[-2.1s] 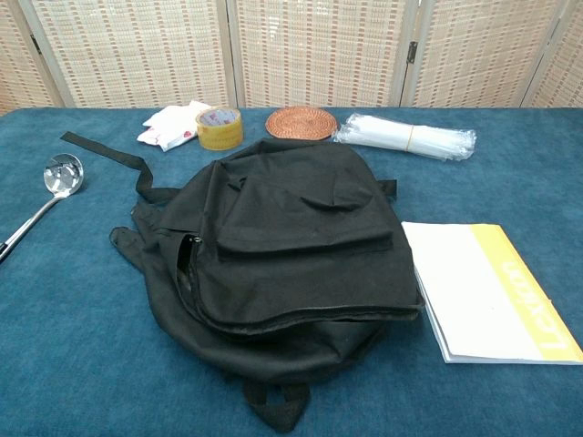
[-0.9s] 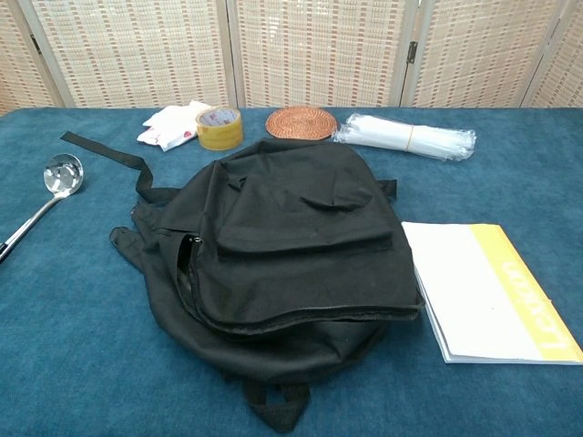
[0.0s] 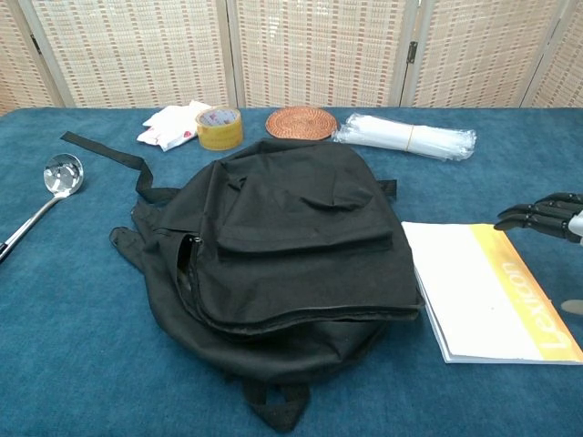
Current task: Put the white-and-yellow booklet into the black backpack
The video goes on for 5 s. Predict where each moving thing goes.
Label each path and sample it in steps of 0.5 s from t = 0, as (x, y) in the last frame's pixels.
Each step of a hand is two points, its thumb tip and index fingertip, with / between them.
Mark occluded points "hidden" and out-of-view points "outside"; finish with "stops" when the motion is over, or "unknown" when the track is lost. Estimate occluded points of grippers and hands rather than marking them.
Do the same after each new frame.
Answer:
white-and-yellow booklet: (483, 290) (483, 290) (477, 289) (465, 284) (444, 272) (435, 258) (431, 256) (431, 248) (442, 239) (477, 199) (511, 109)
right robot hand: (563, 306)/(495, 228) (558, 311)/(488, 235) (551, 312)/(480, 237) (536, 309)/(473, 239) (509, 294)/(458, 231) (484, 273)/(435, 221) (458, 283)/(417, 242) (459, 271)/(448, 249) (474, 261)/(476, 244) (518, 218)/(527, 200) (551, 150)/(571, 131)

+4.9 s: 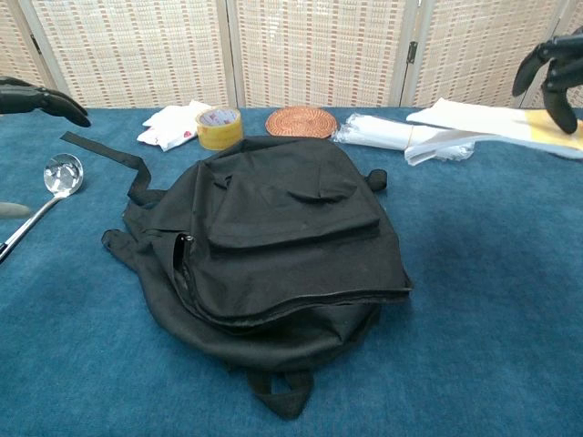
white-and-yellow booklet: (505, 130) (534, 33) (541, 47) (542, 48) (542, 51) (542, 48) (519, 42) (441, 117) (322, 224) (280, 247) (261, 241)
black backpack: (269, 251) (269, 251) (269, 251) (269, 251) (269, 251) (269, 251) (270, 245) (271, 234) (271, 228) stops
left robot hand: (29, 212)/(88, 125) (141, 267)/(214, 191) (215, 331)/(288, 263) (237, 336)/(296, 272) (254, 296)/(280, 260) (265, 256)/(275, 236) (252, 168)/(250, 146) (247, 119)/(243, 97) (247, 106)/(242, 85) (242, 104)/(236, 84) (238, 104)/(232, 84)
right robot hand: (551, 150)/(571, 131) outside outside outside outside outside outside (462, 141)/(549, 130) (412, 236)/(425, 215) (339, 260)/(349, 243) (303, 256)/(312, 242)

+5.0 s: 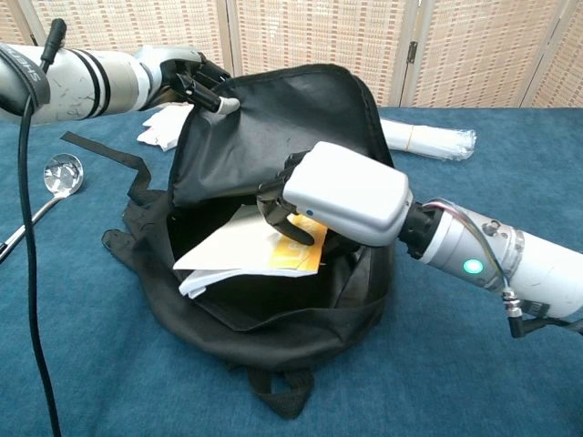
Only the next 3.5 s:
white-and-yellow booklet: (261, 241) (261, 239) (266, 229) (278, 231) (286, 237) (292, 244) hidden hidden
black backpack: (271, 226) (271, 225) (270, 224) (270, 224) (270, 228) (270, 241) (270, 250) (270, 251)
left robot hand: (238, 104)/(232, 84) (234, 103)/(229, 84) (229, 103)/(224, 84) (229, 103)/(224, 84) (226, 101)/(227, 90) (231, 116)/(238, 110) (190, 125)/(206, 102) (74, 135)/(91, 101)
right robot hand: (303, 256)/(312, 242) (294, 256)/(302, 248) (297, 248)/(247, 199) (309, 248)/(235, 196) (334, 241)/(250, 180) (410, 223)/(329, 139) (530, 200)/(467, 94) outside

